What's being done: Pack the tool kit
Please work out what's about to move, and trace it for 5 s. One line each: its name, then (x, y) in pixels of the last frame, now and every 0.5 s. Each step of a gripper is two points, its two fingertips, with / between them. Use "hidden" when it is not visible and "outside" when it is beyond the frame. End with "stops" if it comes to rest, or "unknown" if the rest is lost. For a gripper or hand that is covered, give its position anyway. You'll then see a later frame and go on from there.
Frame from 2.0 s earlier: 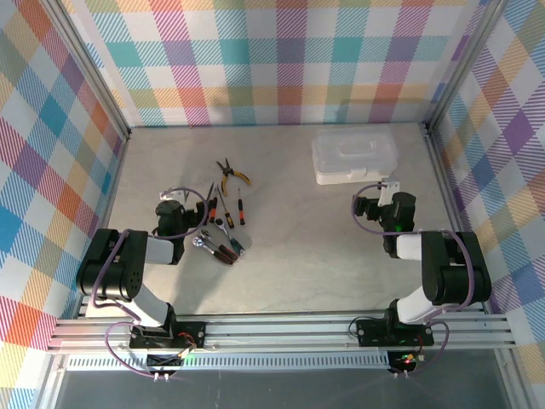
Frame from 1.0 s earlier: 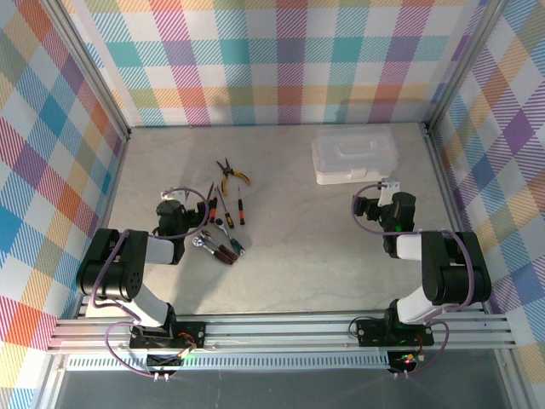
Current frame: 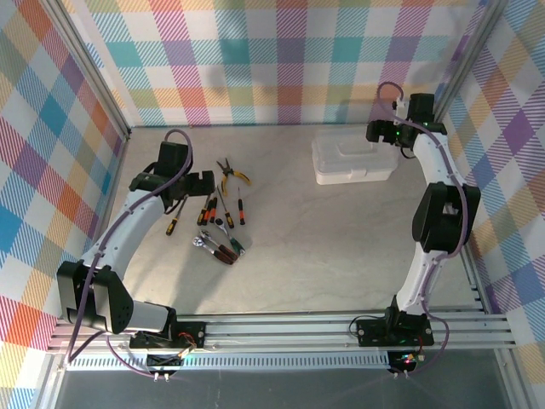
translucent plastic toolbox: (354, 156) (341, 166) (327, 177) (322, 180) (323, 179) (325, 187) (316, 198) (317, 198) (319, 198) (318, 198) (310, 196)
robot's left gripper: (175, 183)/(207, 182) (180, 191)/(211, 190) (204, 185)/(234, 188) (238, 191)/(266, 197) (254, 188)/(280, 194) (260, 175)/(286, 181) (261, 171)/(287, 177) (243, 179)/(271, 184) (248, 187)/(275, 191) (257, 180)/(282, 180) (258, 181)/(283, 180)
robot's right gripper: (371, 133)/(398, 136) (369, 148)/(394, 150) (351, 172)/(378, 176) (344, 179)/(373, 184) (319, 147)/(343, 141) (324, 175)/(348, 172) (318, 184)/(345, 183) (316, 184)/(343, 185) (319, 183)/(341, 185) (322, 186)/(337, 191) (316, 185)/(326, 192)

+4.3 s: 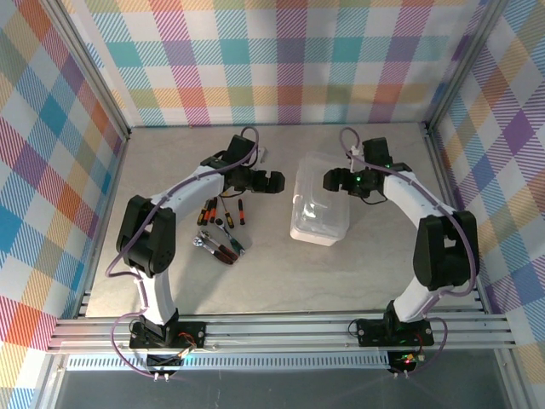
translucent plastic toolbox: (321, 199) (313, 197) (305, 195) (298, 194) (298, 194) (297, 194) (298, 194) (298, 192) (299, 191) (300, 189) (302, 187)
robot's left gripper: (254, 184)/(280, 185) (258, 181)/(283, 180) (258, 180)/(283, 179) (258, 181)/(283, 180) (260, 180)/(284, 179) (269, 181)/(291, 174) (281, 184)/(301, 173) (283, 183)/(303, 172) (284, 182)/(304, 171) (285, 182)/(305, 171) (288, 181)/(307, 170)
robot's right gripper: (324, 185)/(343, 189) (317, 186)/(327, 193) (315, 184)/(325, 192) (317, 189)/(332, 199) (325, 164)/(344, 171) (307, 173)/(320, 176) (304, 173)/(314, 176) (303, 170)/(312, 173) stops

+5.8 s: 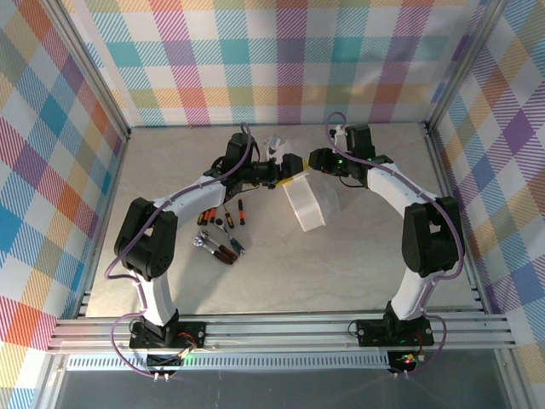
translucent plastic toolbox: (307, 185) (307, 184) (303, 186) (302, 191) (304, 197) stops
robot's left gripper: (294, 178)/(308, 169) (295, 178)/(307, 170) (297, 176)/(307, 170) (286, 176)/(295, 174) (277, 201)/(287, 193) (260, 190)/(280, 184) (234, 197)/(261, 195) (234, 203)/(260, 201) (234, 205)/(261, 203) stops
robot's right gripper: (307, 162)/(316, 164) (308, 162)/(316, 164) (304, 164)/(312, 166) (300, 166)/(308, 168) (290, 178)/(299, 179) (304, 178)/(332, 180) (301, 186)/(330, 186) (297, 187)/(326, 186) (301, 184)/(321, 184) stops

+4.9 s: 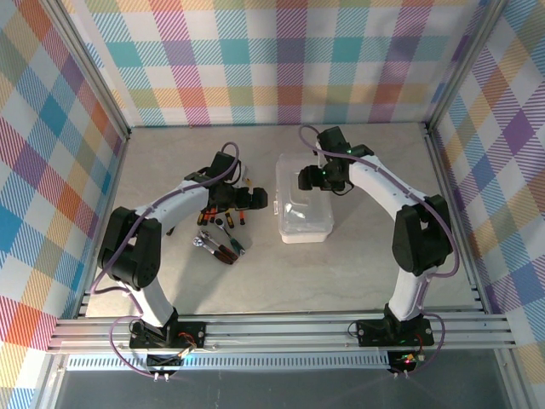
robot's left gripper: (237, 205)/(263, 203) (239, 206)/(265, 203) (241, 207)/(266, 204) (243, 206)/(268, 202) (247, 203)/(271, 199) (258, 181)/(279, 176) (274, 180)/(292, 174) (286, 177)/(303, 171) (294, 176)/(310, 169) (298, 170)/(314, 163) (307, 163)/(323, 156)
robot's right gripper: (305, 185)/(324, 185) (307, 184)/(326, 185) (310, 182)/(327, 184) (311, 181)/(327, 184) (313, 180)/(328, 184) (314, 179)/(329, 183) (314, 179)/(328, 183) (313, 179)/(328, 184) (314, 179)/(329, 184) (318, 164)/(342, 168) (327, 170)/(353, 168)

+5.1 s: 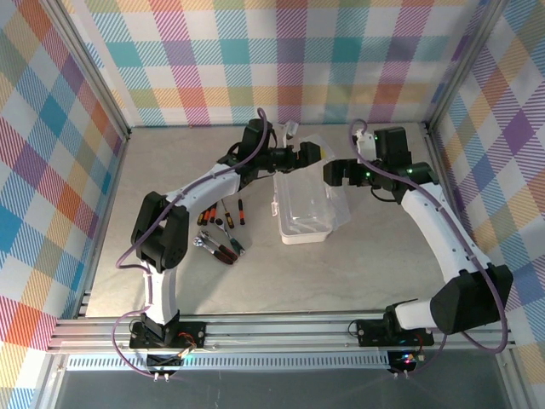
translucent plastic toolbox: (310, 192) (310, 192) (310, 192) (313, 192) (314, 192) (315, 193) (315, 193) (316, 194) (316, 194) (316, 194) (322, 195)
robot's left gripper: (309, 162)/(325, 156) (312, 162)/(328, 156) (312, 162)/(328, 156) (310, 164)/(327, 159) (275, 155)/(296, 152) (248, 206)/(273, 203) (260, 207)/(283, 204) stops
robot's right gripper: (326, 172)/(353, 170) (315, 186)/(343, 178) (306, 198)/(334, 185) (311, 194)/(334, 184) (316, 192)/(337, 184) (317, 191)/(338, 184) (319, 189)/(339, 184) (329, 183)/(354, 179) (337, 185)/(369, 180) (321, 183)/(352, 174) (342, 183)/(373, 176)

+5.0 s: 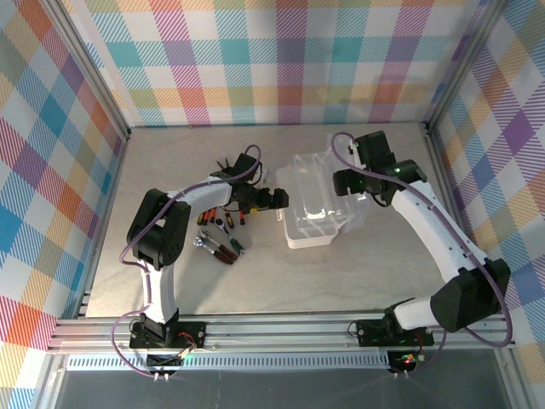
translucent plastic toolbox: (322, 195) (332, 201) stops
robot's left gripper: (262, 209)/(286, 206) (262, 209)/(286, 206) (260, 207)/(284, 205) (220, 195)/(248, 191) (194, 216)/(223, 210) (189, 221)/(218, 215) (204, 190)/(226, 186) (220, 178)/(230, 176) (220, 180)/(226, 180) (223, 179)/(224, 179) (228, 170)/(228, 170)
robot's right gripper: (342, 183)/(373, 176) (357, 188)/(389, 184) (350, 187)/(383, 183) (291, 184)/(315, 172) (246, 161)/(260, 153) (241, 181)/(251, 172) (244, 158)/(258, 147) (284, 164)/(305, 150) (329, 181)/(359, 171) (339, 180)/(370, 176) (329, 180)/(357, 176)

